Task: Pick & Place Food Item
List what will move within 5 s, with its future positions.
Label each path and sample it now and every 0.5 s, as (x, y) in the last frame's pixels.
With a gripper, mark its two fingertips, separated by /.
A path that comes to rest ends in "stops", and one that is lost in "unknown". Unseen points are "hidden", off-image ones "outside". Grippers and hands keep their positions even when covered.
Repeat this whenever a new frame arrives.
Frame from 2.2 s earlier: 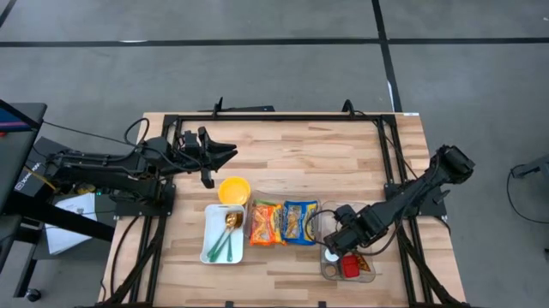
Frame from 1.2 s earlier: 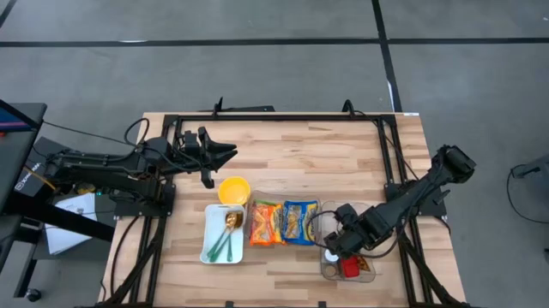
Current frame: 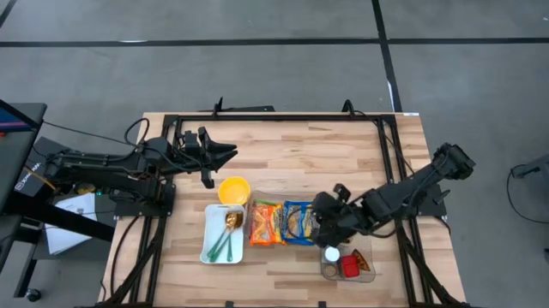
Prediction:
robot's left gripper: (237, 147)/(238, 151) (239, 154)/(239, 158) (239, 154)/(239, 159) (239, 155)/(240, 159) (248, 189)/(248, 190) (262, 225)/(262, 225) (265, 226)/(265, 226) (255, 204)/(255, 204) (239, 182)/(239, 182) (224, 186)/(224, 186) (221, 187)/(221, 187)
robot's right gripper: (313, 212)/(313, 211) (300, 223)/(300, 223) (300, 223)/(300, 223) (299, 224)/(299, 224) (306, 205)/(306, 205) (306, 201)/(306, 201) (306, 201)/(306, 201) (308, 199)/(308, 199) (334, 178)/(334, 178) (342, 170)/(342, 170) (341, 170)/(341, 170)

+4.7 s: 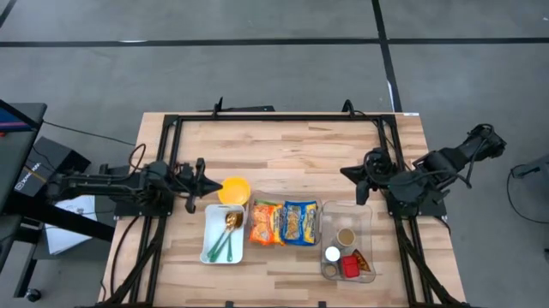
robot's right gripper: (341, 170)/(341, 170) (341, 170)/(341, 170) (342, 172)/(342, 172) (338, 174)/(338, 174) (339, 172)/(339, 172) (354, 180)/(354, 180) (354, 184)/(354, 184) (347, 192)/(347, 192) stops

